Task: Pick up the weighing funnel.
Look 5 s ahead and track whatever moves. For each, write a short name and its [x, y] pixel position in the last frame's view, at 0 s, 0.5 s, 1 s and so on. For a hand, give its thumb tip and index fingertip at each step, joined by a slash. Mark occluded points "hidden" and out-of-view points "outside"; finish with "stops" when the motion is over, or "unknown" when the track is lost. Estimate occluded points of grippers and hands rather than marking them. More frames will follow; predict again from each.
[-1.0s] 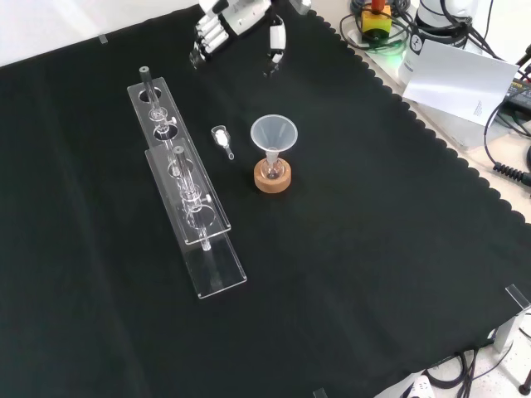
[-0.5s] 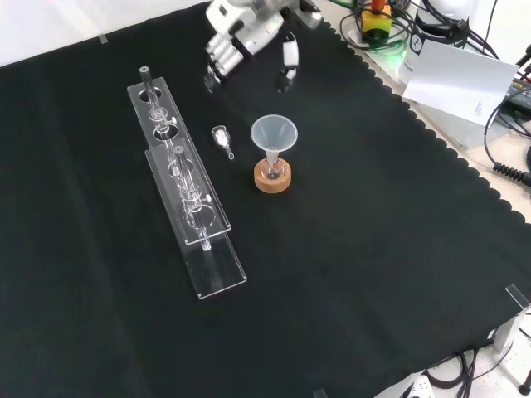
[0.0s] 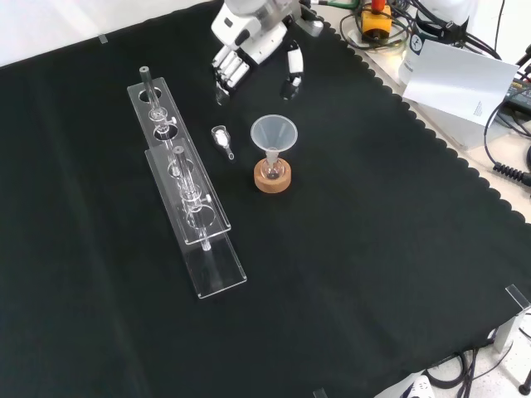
white five-fingered robot hand: [285, 99]/[222, 104] [279, 92]/[214, 95] [277, 95]/[214, 100] [269, 94]/[209, 99] [262, 99]/[206, 104] [257, 108]/[204, 115] [250, 117]/[200, 124] [247, 122]/[200, 129] [247, 128]/[203, 135] [245, 131]/[204, 138] [243, 132]/[203, 138]

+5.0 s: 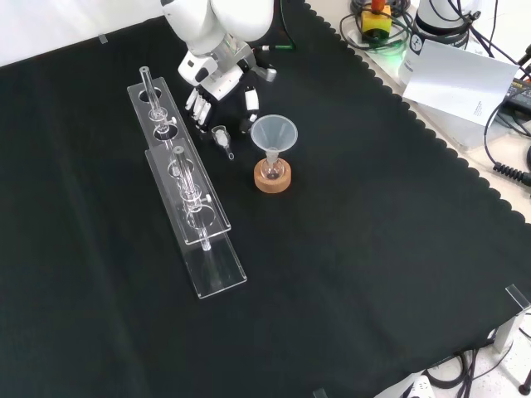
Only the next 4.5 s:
small glass weighing funnel with white powder: [222, 141] [222, 141] [222, 141] [222, 141] [222, 141] [222, 141] [226, 142] [227, 140] [226, 135] [226, 122]
white five-fingered robot hand: [243, 132]/[203, 138] [243, 135]/[204, 142] [242, 138]/[204, 143] [241, 138]/[207, 143] [240, 140]/[206, 145] [239, 140]/[206, 145] [240, 141]/[211, 143] [241, 141]/[214, 139] [239, 136]/[213, 134] [240, 123]/[212, 120]

